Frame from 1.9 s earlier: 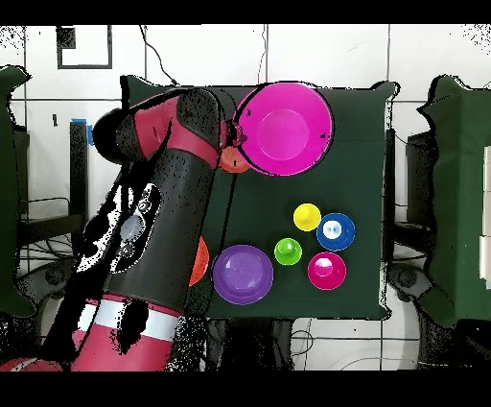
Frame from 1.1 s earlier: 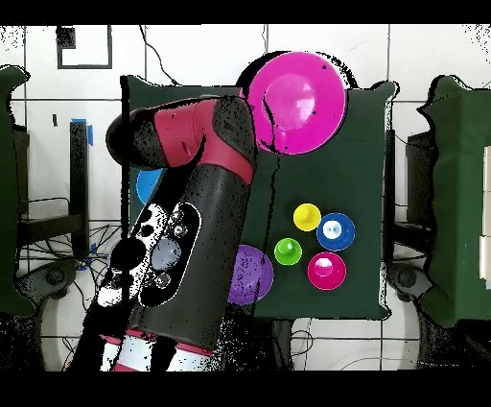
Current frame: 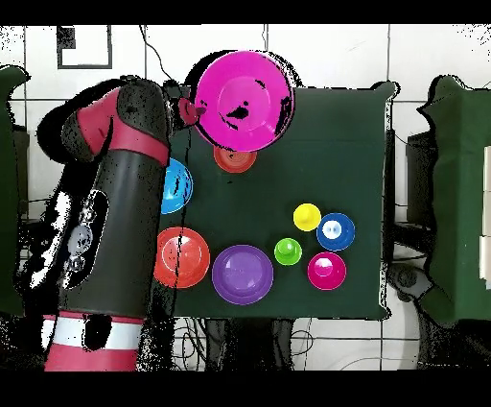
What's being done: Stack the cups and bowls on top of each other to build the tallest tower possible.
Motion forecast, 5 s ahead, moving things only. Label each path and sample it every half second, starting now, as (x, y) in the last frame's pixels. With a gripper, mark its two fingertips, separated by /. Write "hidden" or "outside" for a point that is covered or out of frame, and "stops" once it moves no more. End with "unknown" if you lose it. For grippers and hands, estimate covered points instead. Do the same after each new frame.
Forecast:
large magenta bowl: (243, 101) (215, 100) (214, 95) (226, 92) (229, 88) (220, 91) (215, 100) (217, 105) (222, 108) (230, 116) (235, 123)
gripper: (194, 109)/(194, 109) (172, 113)/(172, 113) (172, 109)/(172, 109) (187, 104)/(187, 104) (187, 98)/(187, 98) (177, 101)/(177, 101) (173, 112)/(173, 112) (177, 116)/(177, 116) (182, 119)/(182, 119) (191, 126)/(191, 126) (195, 133)/(195, 133)

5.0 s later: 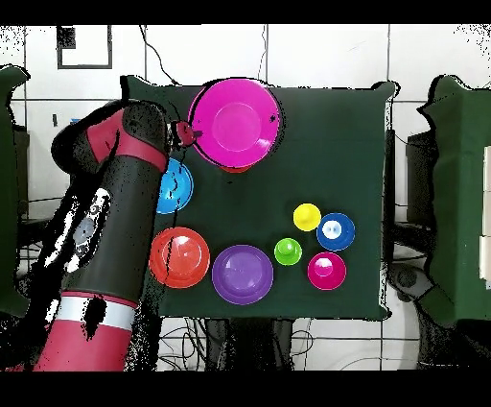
large magenta bowl: (235, 123) (232, 130) (226, 130) (223, 128) (224, 130) (224, 131) (226, 134) (231, 134) (243, 135) (245, 132) (243, 131)
gripper: (195, 133)/(195, 133) (193, 139)/(193, 139) (187, 141)/(187, 141) (184, 141)/(184, 141) (186, 143)/(186, 143) (186, 143)/(186, 143) (187, 144)/(187, 144) (192, 146)/(192, 146) (203, 144)/(203, 144) stops

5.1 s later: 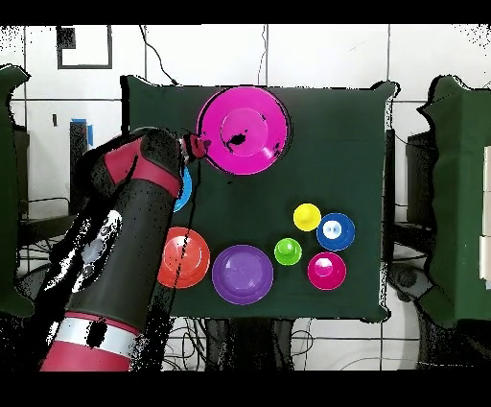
large magenta bowl: (242, 131) (239, 131) (236, 132) (238, 136) (239, 139) (238, 140) (233, 140) stops
gripper: (204, 142)/(204, 142) (199, 142)/(199, 142) (198, 143)/(198, 143) (200, 148)/(200, 148) (203, 153)/(203, 153) (202, 153)/(202, 153) (196, 154)/(196, 154) stops

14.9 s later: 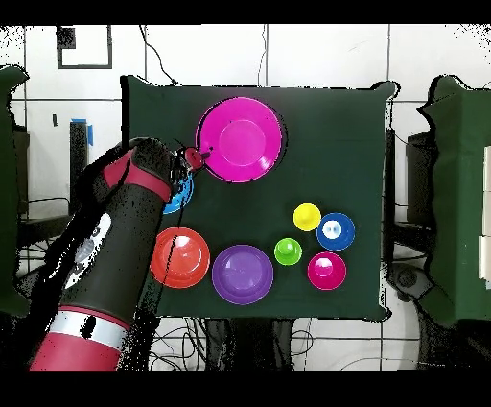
large magenta bowl: (239, 140) (239, 140) (237, 141) (235, 141) (234, 141) (234, 141) (234, 141) (236, 136) (237, 130) (238, 126) (244, 96)
red cup: hidden hidden hidden hidden hidden hidden hidden hidden (235, 151) (235, 148) (242, 125)
light green ribbed cup: hidden hidden hidden hidden hidden hidden hidden hidden hidden (236, 154) (240, 138)
gripper: (203, 155)/(203, 155) (203, 156)/(203, 156) (201, 156)/(201, 156) (199, 157)/(199, 157) (198, 157)/(198, 157) (198, 157)/(198, 157) (198, 157)/(198, 157) (193, 160)/(203, 154) stops

